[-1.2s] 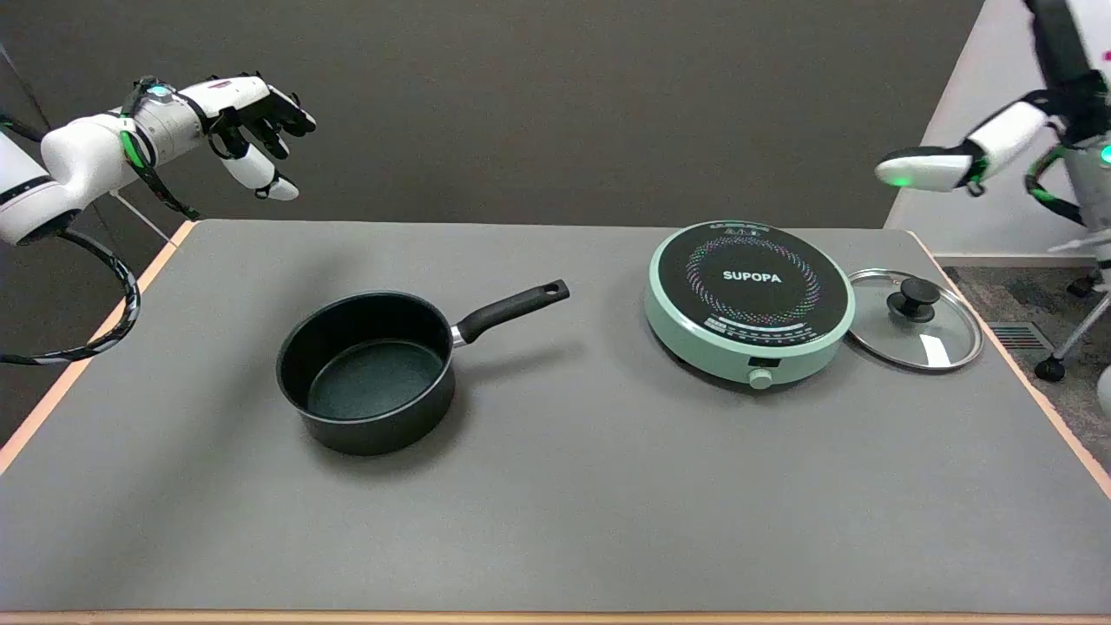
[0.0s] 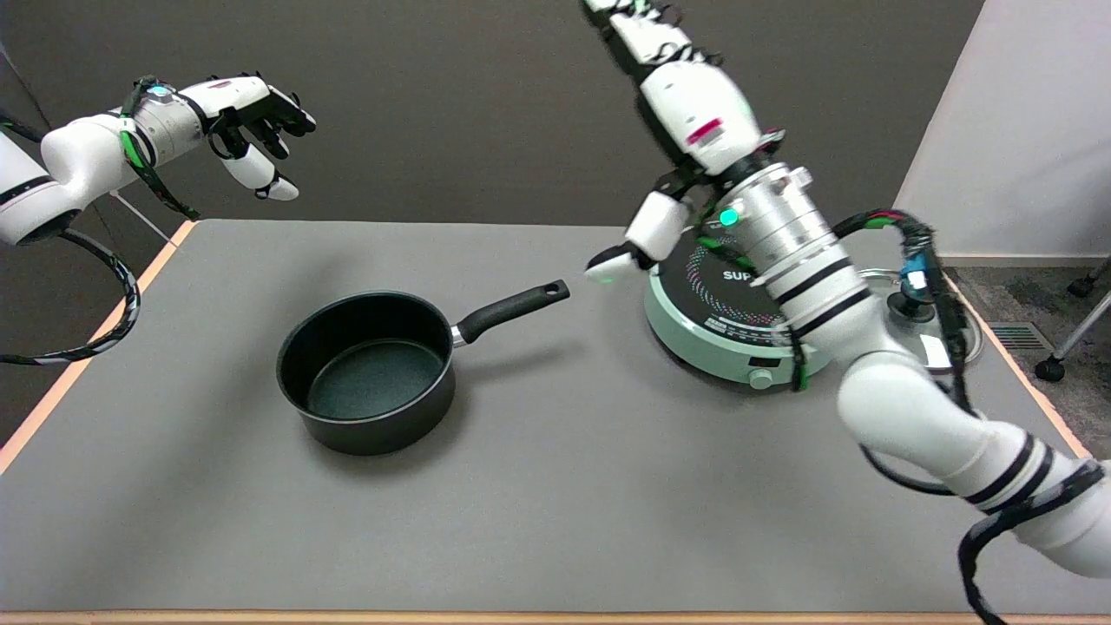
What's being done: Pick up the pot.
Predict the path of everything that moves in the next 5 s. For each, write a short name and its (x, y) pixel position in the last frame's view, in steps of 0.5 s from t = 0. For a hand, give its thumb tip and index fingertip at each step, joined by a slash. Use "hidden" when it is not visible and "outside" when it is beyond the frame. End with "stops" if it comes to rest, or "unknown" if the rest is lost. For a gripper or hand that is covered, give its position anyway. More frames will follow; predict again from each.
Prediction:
right robot hand: (588, 271)/(575, 0) (527, 317)/(513, 44) (492, 360)/(470, 98) (490, 406)/(450, 167) (511, 434)/(449, 224) (519, 424)/(440, 241) (521, 410)/(442, 250) (522, 396)/(444, 259) (521, 387)/(455, 264) (519, 381)/(473, 268) (517, 366)/(489, 272)

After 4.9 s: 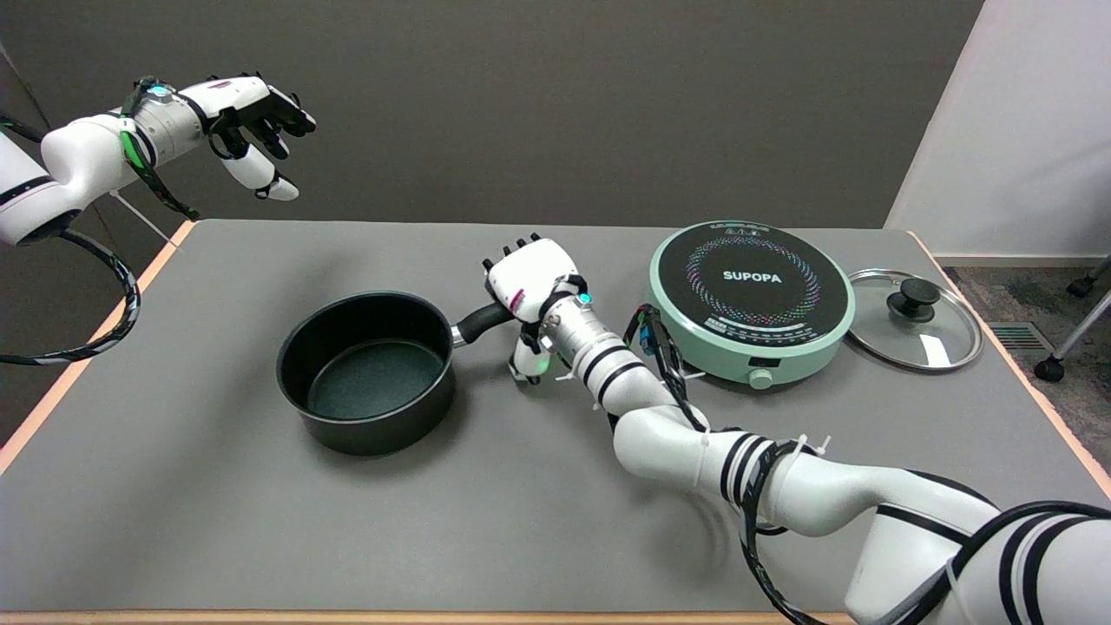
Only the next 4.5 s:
black saucepan: (384, 365) (381, 364) (380, 363) (383, 364) (387, 356) (388, 336) (383, 306) (390, 254) (448, 201) (498, 168)
right robot hand: (517, 377)/(486, 271) (515, 345)/(492, 276) (513, 339)/(495, 282) (516, 348)/(503, 292) (520, 343)/(512, 293) (521, 328)/(516, 284) (521, 303)/(518, 260) (532, 251)/(531, 205) (589, 205)/(591, 158) (637, 179)/(642, 132)

